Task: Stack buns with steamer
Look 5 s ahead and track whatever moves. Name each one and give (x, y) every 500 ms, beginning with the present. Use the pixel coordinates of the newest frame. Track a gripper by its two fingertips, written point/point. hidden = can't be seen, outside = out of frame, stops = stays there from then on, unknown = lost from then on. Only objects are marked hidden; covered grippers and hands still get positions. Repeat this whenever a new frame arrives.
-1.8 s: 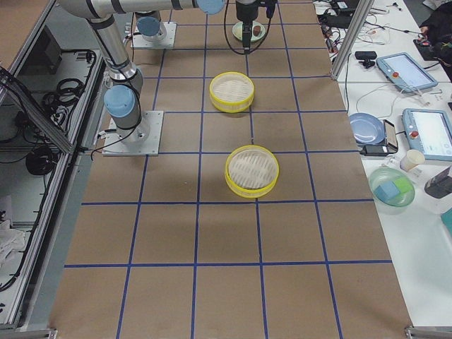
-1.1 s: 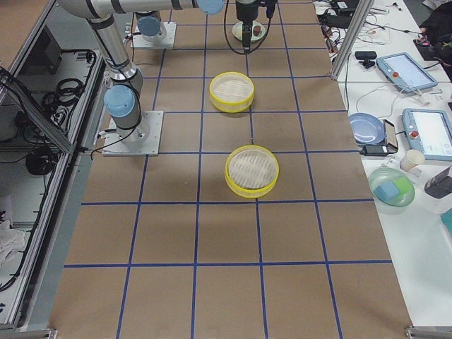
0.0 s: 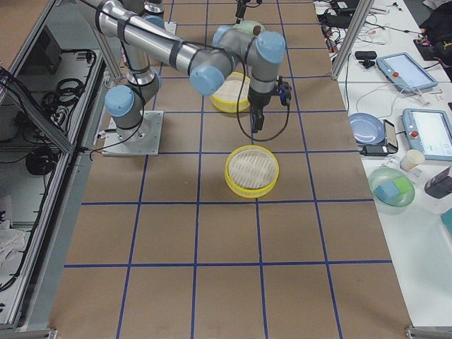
yellow steamer tray: (251, 171) (251, 172) (250, 172) (250, 169) (251, 151) (252, 133) (252, 116) (248, 101) (244, 86) (238, 80) (235, 80)
right gripper: (254, 133)/(259, 129) (257, 156)/(261, 153) (259, 180)/(262, 177) (261, 193)/(263, 190) (260, 174)/(262, 171) (259, 155)/(261, 152) (256, 136)/(259, 134) (250, 119)/(252, 117) (243, 103)/(245, 100) (238, 94)/(239, 91) (236, 94)/(237, 92)
left gripper: (237, 24)/(240, 20) (239, 24)/(241, 21) (240, 25)/(243, 22) (240, 27)/(243, 25) (236, 39)/(238, 37) (231, 51)/(233, 48) (228, 59)/(230, 56) (234, 49)/(236, 45) (241, 38)/(243, 35) (249, 20)/(250, 17) (252, 17)/(253, 14)

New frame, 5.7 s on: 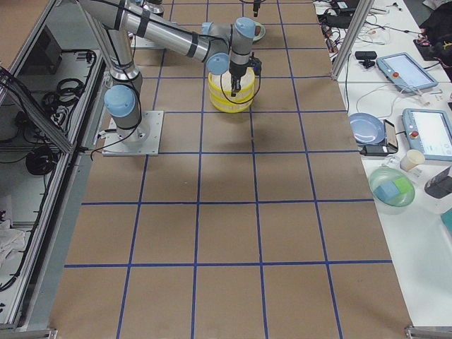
brown bun: (256, 30) (256, 30) (256, 30) hidden hidden hidden hidden hidden hidden hidden (228, 71)
right gripper: (233, 96)/(234, 94) (233, 97)/(237, 93) (235, 99)/(239, 93) (239, 92)/(242, 87) (250, 60)/(251, 56) (251, 53)/(252, 49) (250, 50)/(250, 46) stops
left gripper: (255, 17)/(256, 13) (255, 25)/(257, 21) (255, 30)/(257, 26) (256, 30)/(258, 27) outside outside outside outside outside outside (227, 62)/(229, 58)

